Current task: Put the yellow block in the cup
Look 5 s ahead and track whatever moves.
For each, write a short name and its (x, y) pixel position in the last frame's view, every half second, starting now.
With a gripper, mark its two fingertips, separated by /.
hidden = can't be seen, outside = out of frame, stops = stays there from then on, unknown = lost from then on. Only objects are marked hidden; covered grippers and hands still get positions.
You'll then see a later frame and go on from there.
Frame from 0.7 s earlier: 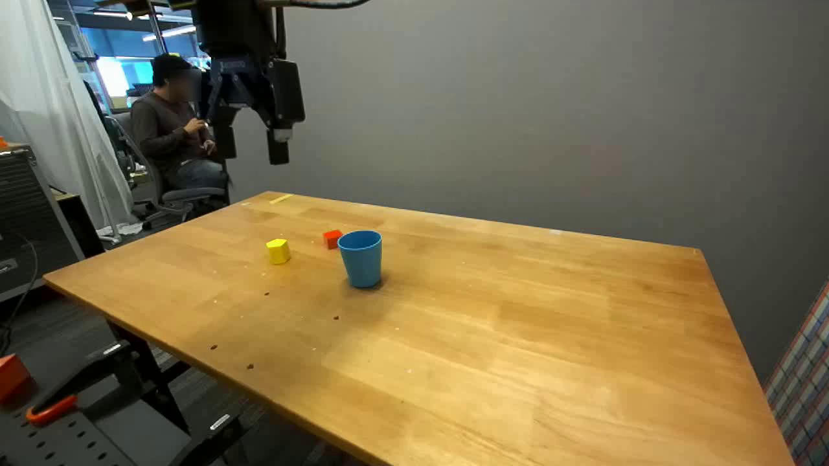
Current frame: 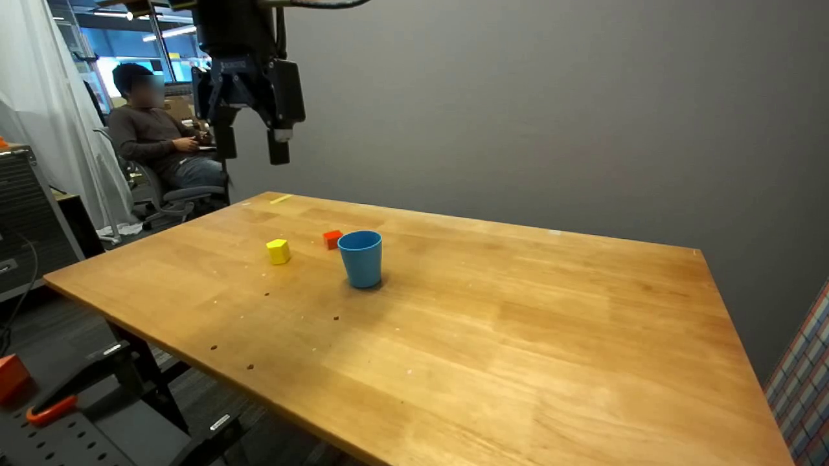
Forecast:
yellow hexagonal block: (278, 251) (278, 251) (278, 251) (278, 251) (278, 251) (278, 251) (279, 249) (282, 242) (312, 202) (345, 196) (353, 216)
gripper: (279, 163)/(230, 159) (282, 171)/(232, 173) (297, 197)/(251, 199) (309, 230)/(269, 225) (305, 254)/(267, 246) (303, 258)/(268, 250) (296, 266)/(268, 259) (291, 255)/(276, 251) (325, 209)/(312, 206) (361, 210)/(351, 206) (365, 232)/(356, 226)

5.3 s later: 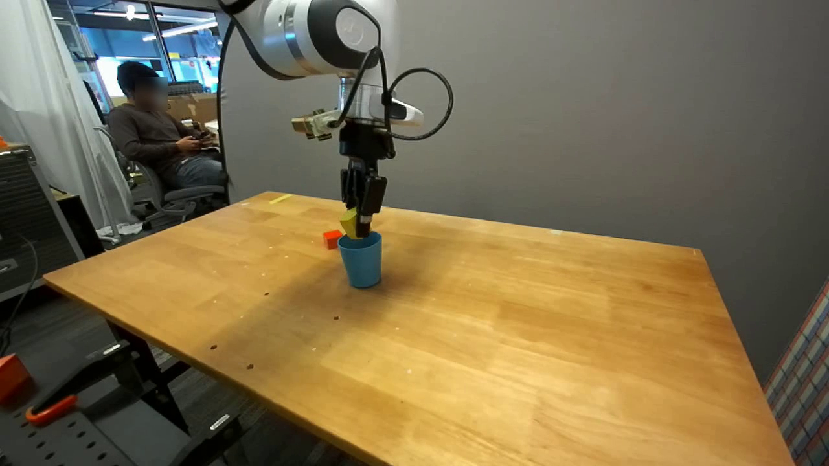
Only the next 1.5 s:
gripper: (363, 238)/(354, 232) (362, 237)/(353, 231) (366, 222)/(344, 213) (348, 168)/(316, 173)

